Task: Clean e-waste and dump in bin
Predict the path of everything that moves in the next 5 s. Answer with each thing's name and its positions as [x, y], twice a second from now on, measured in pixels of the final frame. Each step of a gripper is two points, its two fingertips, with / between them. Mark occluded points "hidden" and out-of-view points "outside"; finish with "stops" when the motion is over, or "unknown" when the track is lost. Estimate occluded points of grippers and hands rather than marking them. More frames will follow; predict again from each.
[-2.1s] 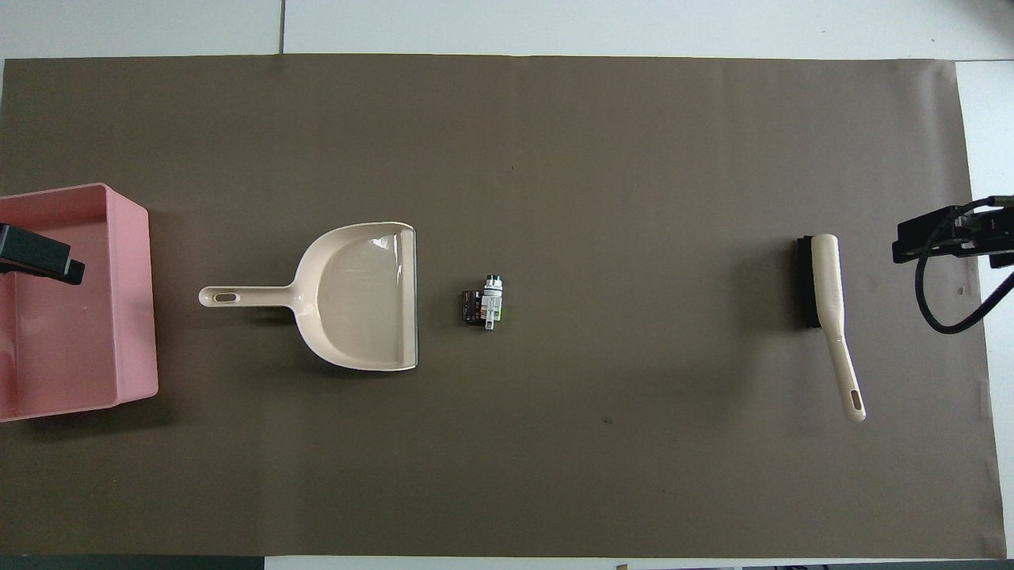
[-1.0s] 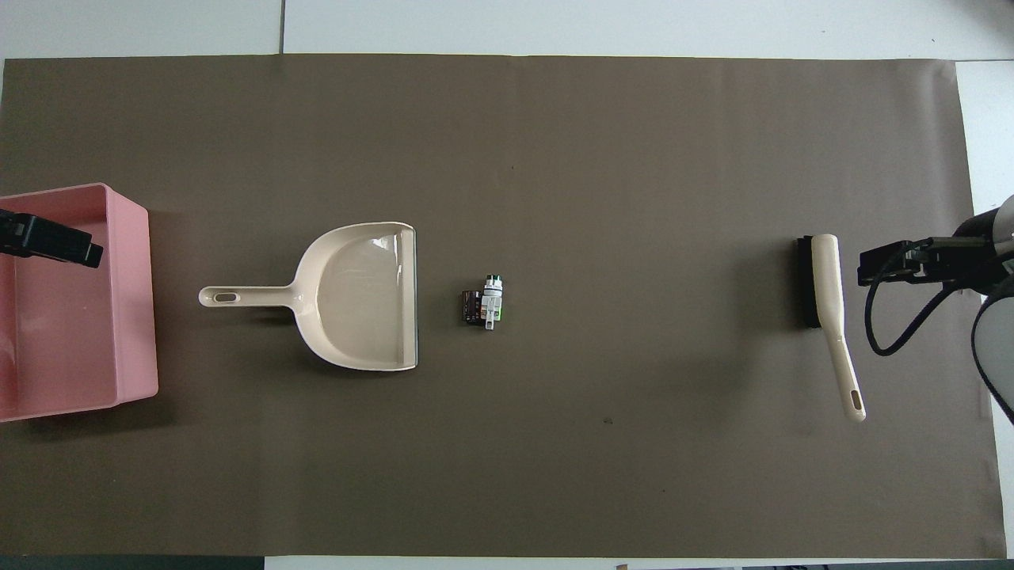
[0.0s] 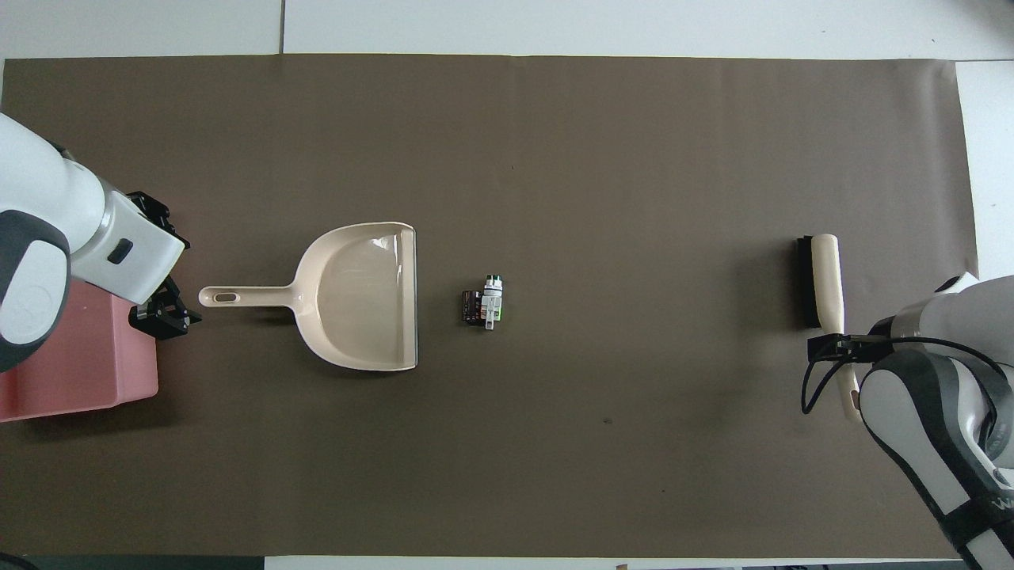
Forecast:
beige dustpan: [339, 296] [339, 296] [339, 296] [339, 296] [338, 291] [339, 279] [357, 292] [366, 296] [364, 297] [360, 294] [324, 282]
beige hand brush with black bristles: [829, 315] [829, 315] [830, 315] [806, 313] [697, 317] [600, 351] [540, 361] [481, 359] [422, 368] [488, 336] [670, 287]
small electronic switch component: [485, 302] [485, 302] [485, 302] [485, 302] [485, 302] [485, 302] [481, 303] [444, 308] [367, 319] [365, 315] [327, 307]
robot's left gripper: [188, 314]/[177, 248] [244, 323]/[237, 262] [272, 328]/[264, 272] [271, 326]/[262, 273] [271, 303]/[267, 282] [261, 298]/[257, 278] [289, 306]/[288, 286] [294, 309]/[293, 289] [293, 310]/[293, 290] [293, 308]/[292, 288] [262, 299]/[262, 279]
robot's right gripper: [872, 360]/[812, 354] [868, 364]/[816, 360] [846, 366]/[828, 365] [838, 362]/[821, 362] [704, 375]/[686, 378] [620, 412]/[603, 414] [563, 411]/[547, 414] [495, 412]/[479, 415] [428, 429]/[411, 432] [482, 403]/[464, 404] [687, 341]/[668, 339]

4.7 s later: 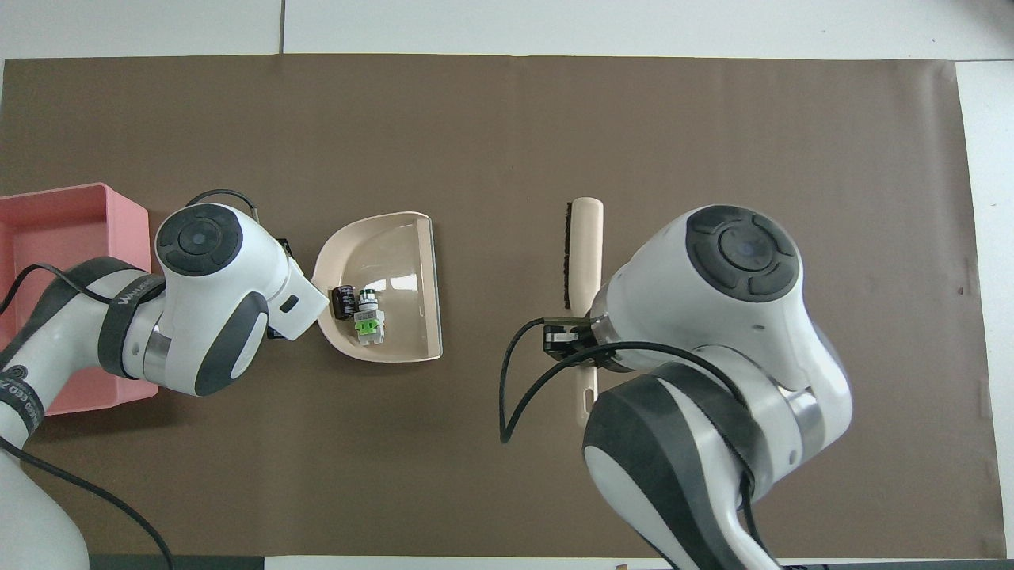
beige dustpan: [358, 290] [288, 275] [131, 252] [24, 260] [3, 304] [2, 306] hidden hidden [164, 295] [287, 304] [386, 316]
beige hand brush with black bristles: [585, 302] [750, 273] [816, 292] [854, 309] [847, 320] stops
small electronic switch component: [361, 312] [290, 302] [125, 289] [24, 280] hidden hidden [97, 353] hidden [97, 353] hidden [97, 353]
robot's left gripper: [290, 306]/[289, 287] [218, 294]/[218, 273] [31, 274]/[28, 250] outside outside outside outside outside [67, 288]/[73, 265] [245, 310]/[248, 288] [311, 317]/[314, 296]
robot's right gripper: [589, 361]/[570, 359] [770, 332]/[751, 331] [879, 340]/[861, 342] [869, 359]/[853, 360] [874, 366]/[850, 368] [931, 317]/[866, 322] [949, 282]/[866, 274] outside/[931, 253] [1003, 264]/[907, 251] stops

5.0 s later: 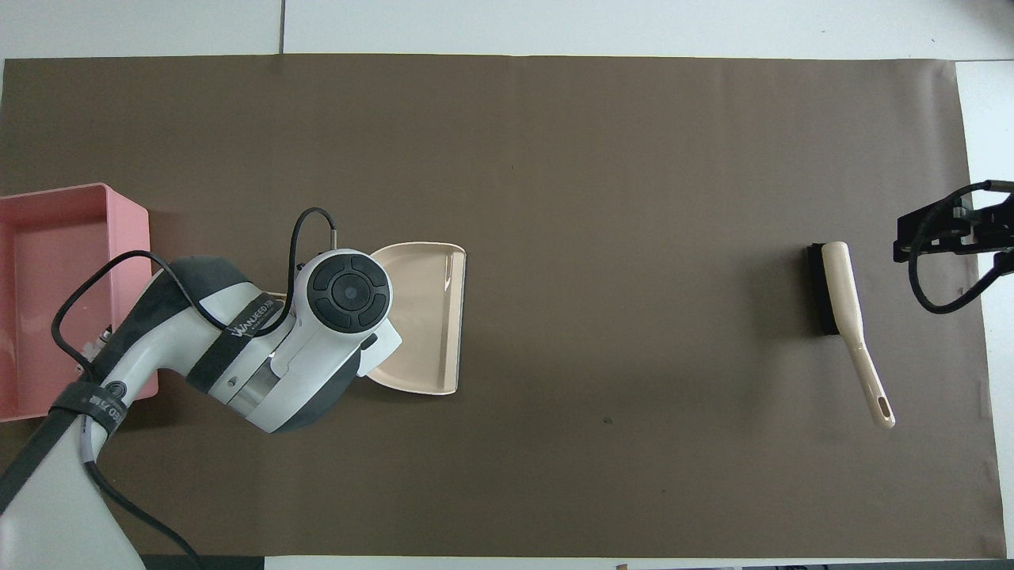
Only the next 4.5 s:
robot's left gripper: [313, 317]/[315, 296] [315, 329]/[318, 285] [256, 349]/[210, 305] [157, 310]/[87, 300] [31, 273]/outside [20, 269]/outside outside [35, 267]/outside [41, 269]/outside [47, 271]/outside

